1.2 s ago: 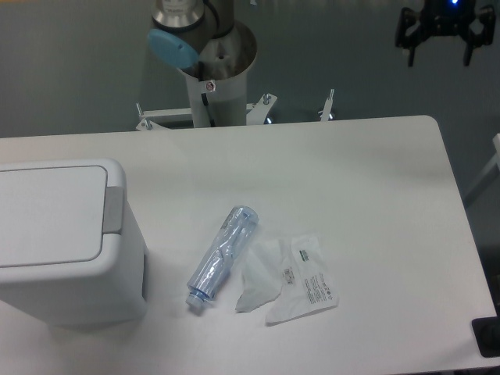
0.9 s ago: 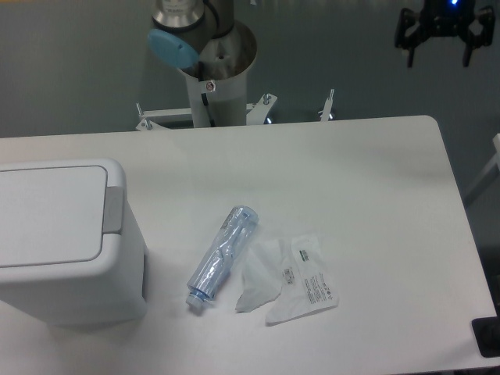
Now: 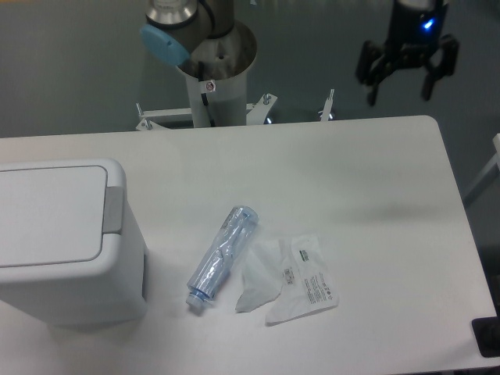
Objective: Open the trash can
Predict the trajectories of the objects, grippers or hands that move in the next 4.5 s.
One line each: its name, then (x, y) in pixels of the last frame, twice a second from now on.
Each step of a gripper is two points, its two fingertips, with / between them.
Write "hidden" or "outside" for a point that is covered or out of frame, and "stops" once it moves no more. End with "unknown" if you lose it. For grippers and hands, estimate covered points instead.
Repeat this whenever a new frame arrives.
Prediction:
gripper: (424, 97)/(372, 102) (354, 135)/(305, 140) (275, 165)/(223, 166) (219, 186)/(163, 185) (187, 212)/(127, 209) (184, 214)/(125, 211) (181, 216)/(123, 213) stops

